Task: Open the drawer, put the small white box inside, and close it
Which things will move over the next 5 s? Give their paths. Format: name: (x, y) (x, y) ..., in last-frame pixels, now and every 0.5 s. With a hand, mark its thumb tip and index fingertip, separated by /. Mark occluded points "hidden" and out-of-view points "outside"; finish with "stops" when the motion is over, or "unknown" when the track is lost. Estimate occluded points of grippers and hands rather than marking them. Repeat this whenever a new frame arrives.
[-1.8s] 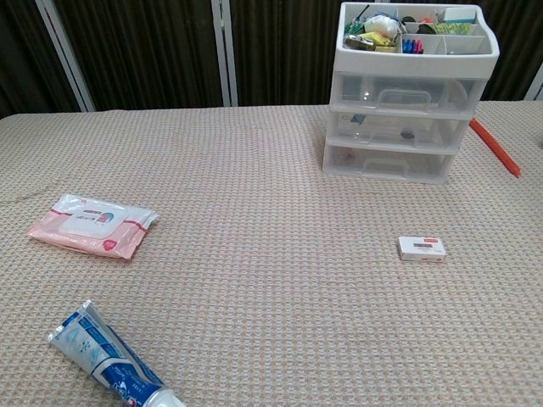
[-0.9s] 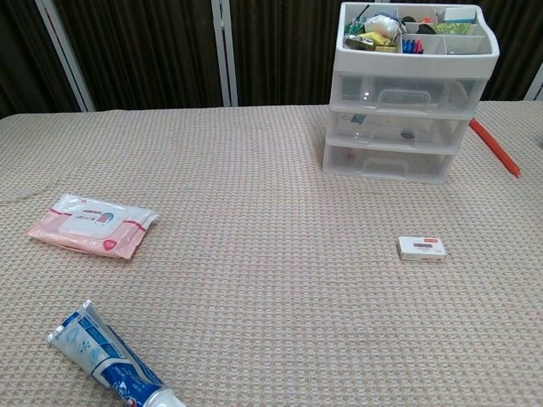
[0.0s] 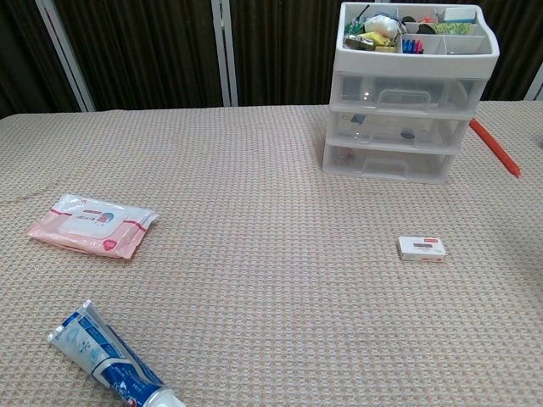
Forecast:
clear plastic drawer: (395, 124) (395, 124) (395, 124) (395, 124) (395, 124) (395, 124) (394, 123) (391, 123) (378, 127) (376, 131) (376, 131)
white desktop drawer organizer: (405, 92) (405, 92) (405, 92) (405, 92) (405, 92) (405, 92) (403, 92) (400, 92) (386, 94) stops
five-fingered robot hand: outside (485, 154)/(474, 136) (426, 154)/(420, 146) (387, 148)/(382, 147) (380, 139)/(374, 136) (379, 134)/(373, 131) (378, 135)/(372, 134) (374, 136)/(367, 137) (361, 140)/(353, 144) (360, 157)/(353, 162) (376, 134)/(371, 126)

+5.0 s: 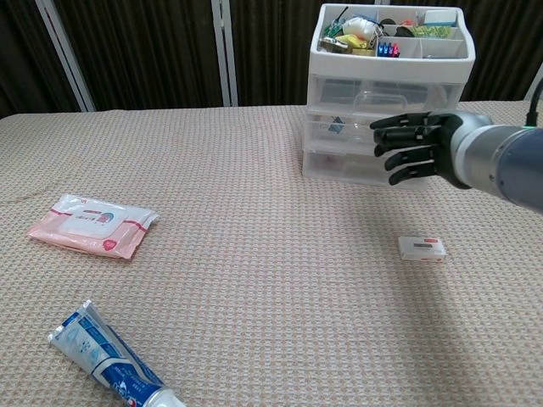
clear plastic drawer: (376, 131) (376, 131) (376, 131) (375, 133) (372, 140) (377, 145) (383, 160) (386, 166) stops
five-fingered robot hand: (376, 134)/(371, 126) (451, 132)/(443, 119) (437, 137)/(431, 123) (425, 141)/(419, 130) (417, 148)/(409, 148) (429, 151)/(420, 151) (436, 169)/(425, 169) (437, 185)/(433, 164) (449, 215)/(444, 164) (453, 256)/(441, 195) (443, 272)/(434, 222)

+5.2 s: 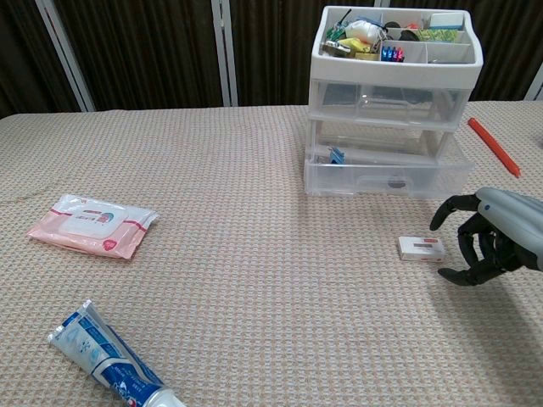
small white box: (422, 248) (422, 248) (422, 248) (422, 249) (423, 241) (449, 190) (440, 147) (413, 146) (381, 171) stops
five-fingered robot hand: (439, 270)/(432, 228) (429, 267)/(423, 232) (423, 265)/(418, 235) (426, 265)/(421, 238) (430, 256)/(426, 231) (456, 205)/(451, 178) (447, 161)/(443, 136) (432, 151)/(429, 117) (453, 158)/(440, 109) (514, 220)/(456, 142) (507, 257)/(428, 206)

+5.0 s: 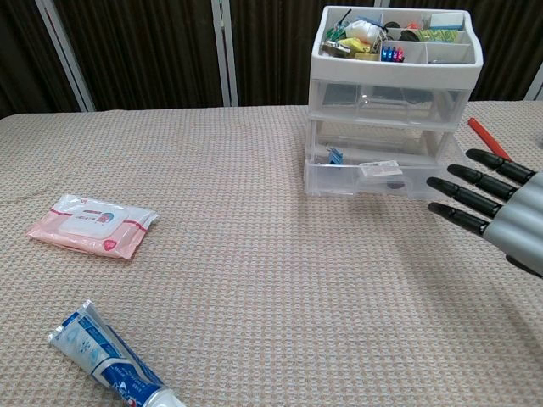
small white box: (381, 171) (381, 171) (381, 170) (379, 165) (377, 164) (376, 165) (370, 148) (374, 137) stops
clear plastic drawer: (386, 166) (386, 166) (386, 165) (384, 157) (382, 155) (381, 159) (375, 144) (378, 131) stops
five-fingered robot hand: (507, 257)/(428, 206) (467, 257)/(396, 215) (447, 247)/(378, 206) (434, 234)/(370, 195) (422, 231)/(359, 192) (406, 237)/(344, 197) (400, 219)/(343, 179) (424, 202)/(372, 160) (450, 202)/(398, 160) (479, 201)/(426, 147) (530, 199)/(478, 109)

